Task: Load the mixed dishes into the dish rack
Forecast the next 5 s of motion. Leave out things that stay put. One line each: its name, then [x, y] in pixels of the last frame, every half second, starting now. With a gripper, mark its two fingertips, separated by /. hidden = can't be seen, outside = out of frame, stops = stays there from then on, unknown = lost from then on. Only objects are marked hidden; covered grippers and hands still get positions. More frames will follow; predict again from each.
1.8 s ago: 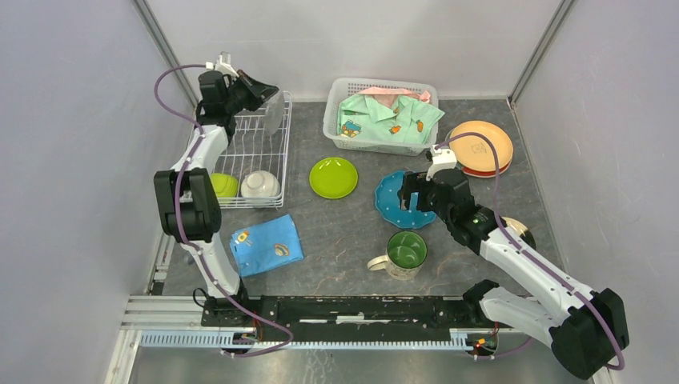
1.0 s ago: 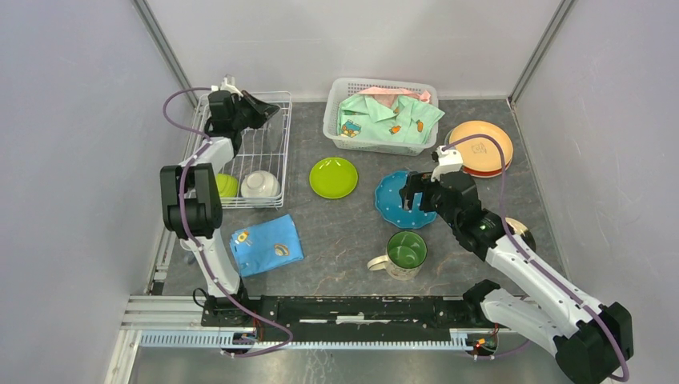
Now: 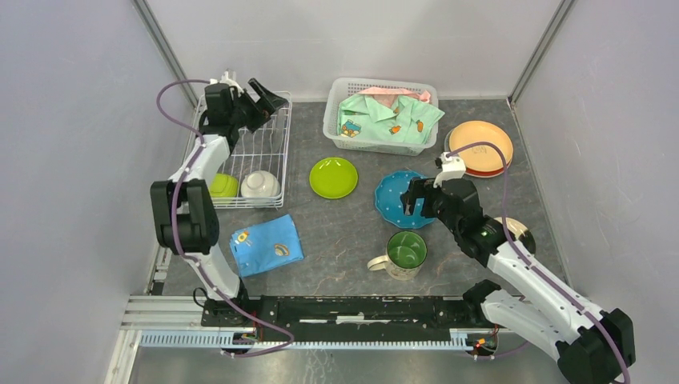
left gripper: [287, 101]/[278, 109] [298, 146]/[280, 163] [290, 172]/[276, 189] [289, 176]/[278, 192] [290, 177]/[278, 194] [290, 178]/[278, 194] [292, 179]/[279, 196] [294, 180]/[281, 196] [302, 178]/[286, 196] [316, 182]/[302, 204] [330, 195]/[324, 216]
right gripper: [402, 197]/[407, 214] [386, 193]/[397, 208] [361, 180]/[368, 191] [353, 179]/[359, 190] [350, 181]/[356, 191] [350, 181]/[354, 189] [352, 181]/[356, 187] [358, 177]/[362, 182] [360, 176]/[363, 180] [357, 179]/[360, 183] [355, 181]/[358, 185]

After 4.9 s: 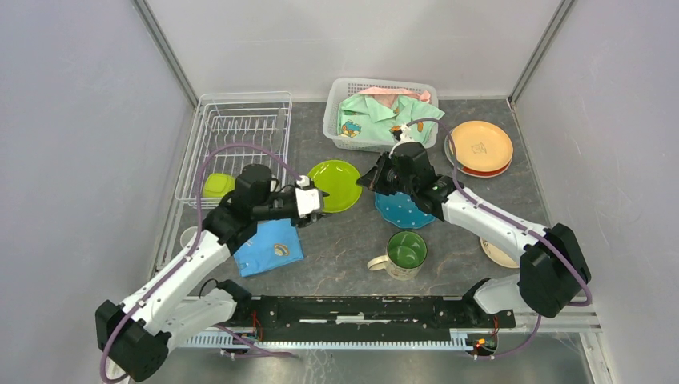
lime green plate: [334, 186] [332, 187] [329, 189] [331, 193] [322, 167] hidden hidden [249, 113] [255, 112] [258, 118] [259, 117]
left gripper: [329, 194]/[324, 216] [336, 200]/[330, 217] [338, 204]/[334, 217] [338, 208]/[335, 217] [334, 177]/[334, 183] [290, 137]/[292, 143] [252, 111]/[253, 117] [254, 104]/[253, 108] [261, 103]/[259, 106] stops
right gripper: [355, 181]/[359, 185] [353, 183]/[356, 187] [351, 187]/[354, 190] [351, 189]/[354, 192] [357, 183]/[376, 194] [370, 191]/[386, 206] [382, 200]/[395, 215] [382, 204]/[396, 220] [380, 203]/[395, 220] stops

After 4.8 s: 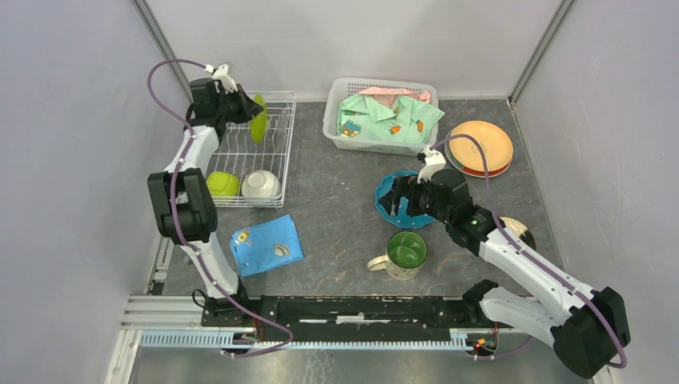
lime green plate: [259, 118] [261, 115] [263, 113] [264, 111] [267, 112] [269, 119] [271, 128] stops
left gripper: [264, 107]/[262, 110] [266, 105]/[263, 108] [267, 102]/[265, 107] [269, 101]/[267, 105] [272, 102]/[270, 106] [276, 108]/[273, 113] [279, 117]/[275, 124] [288, 124]/[281, 134] [299, 129]/[289, 144] [297, 174]/[288, 197] [298, 178]/[287, 201]
right gripper: [379, 199]/[394, 216] [377, 197]/[392, 214] [377, 196]/[392, 212] [377, 195]/[392, 212] [377, 195]/[392, 212] [379, 195]/[393, 212] [382, 194]/[395, 212] [393, 197]/[402, 213] [406, 200]/[410, 214] [427, 199]/[426, 216] [432, 197]/[433, 213]

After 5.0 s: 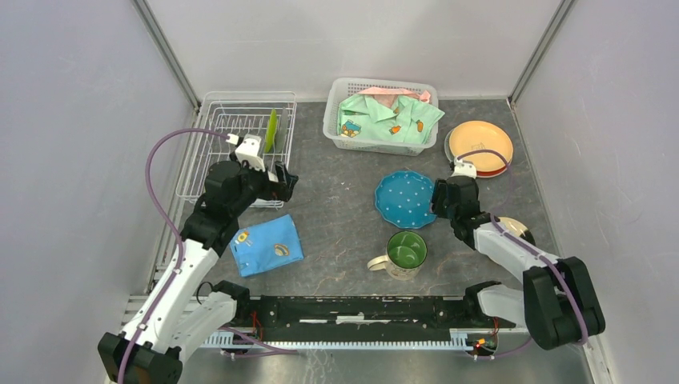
blue polka-dot plate: [406, 199] [407, 199] [402, 199] [394, 202] [377, 202] [369, 198] [365, 199] [365, 201] [365, 198] [362, 196] [355, 190]
left gripper: [298, 178]/[287, 200] [300, 178]/[288, 202] [301, 178]/[290, 203] [304, 180]/[293, 203] [317, 180]/[303, 200] [336, 198]/[316, 215] [355, 217]/[334, 234] [368, 227]/[347, 244] [371, 219]/[362, 232] [372, 215]/[368, 223] [371, 206]/[368, 213]
right gripper: [433, 197]/[434, 213] [431, 197]/[434, 208] [430, 194]/[433, 201] [421, 194]/[425, 198] [405, 193]/[408, 197] [398, 188]/[401, 192] [394, 187]/[397, 191] [396, 185]/[401, 191] [412, 164]/[422, 180] [424, 166]/[432, 187] [427, 177]/[434, 198]

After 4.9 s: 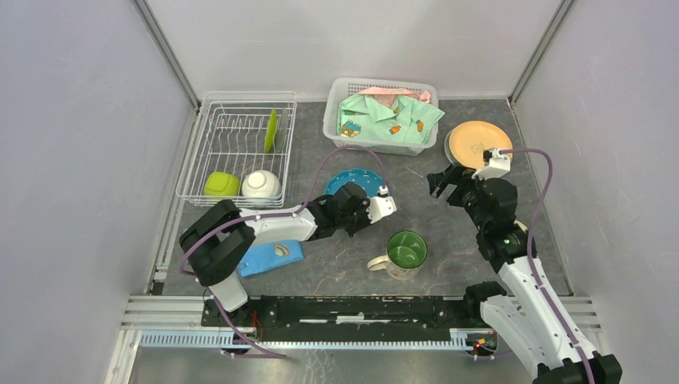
blue polka-dot plate: [355, 191] [350, 185] [345, 177] [344, 170] [322, 147] [276, 115] [248, 110] [247, 109] [253, 110] stops
left gripper: [372, 208]/[369, 215] [364, 189]/[361, 195] [360, 175]/[357, 179] [352, 161]/[350, 164] [328, 134]/[326, 137] [280, 99]/[278, 103] [251, 92]/[249, 95] [247, 90]/[245, 94] [253, 91]/[250, 95] stops
right gripper: [428, 176]/[434, 196] [423, 187]/[431, 207] [414, 191]/[426, 211] [414, 190]/[426, 211] [413, 192]/[426, 213] [412, 196]/[425, 215] stops

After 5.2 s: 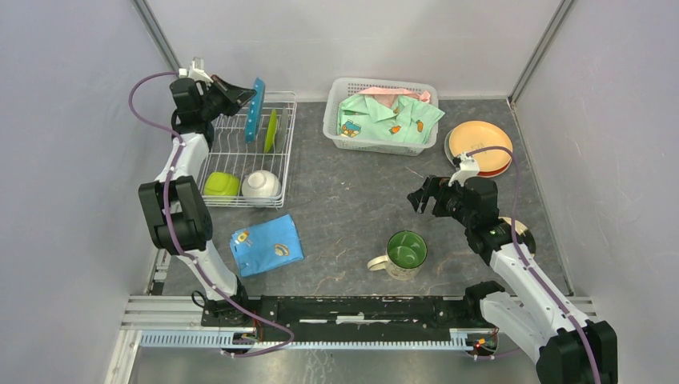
blue polka-dot plate: [255, 109] [259, 109] [262, 109] [261, 114] [262, 118] stops
left gripper: [257, 91]/[255, 95] [260, 89]/[258, 94] [263, 89]/[261, 93] [262, 95]/[260, 99] [263, 97]/[261, 101] [263, 94]/[259, 101] [264, 92]/[259, 102] [269, 96]/[262, 105] stops

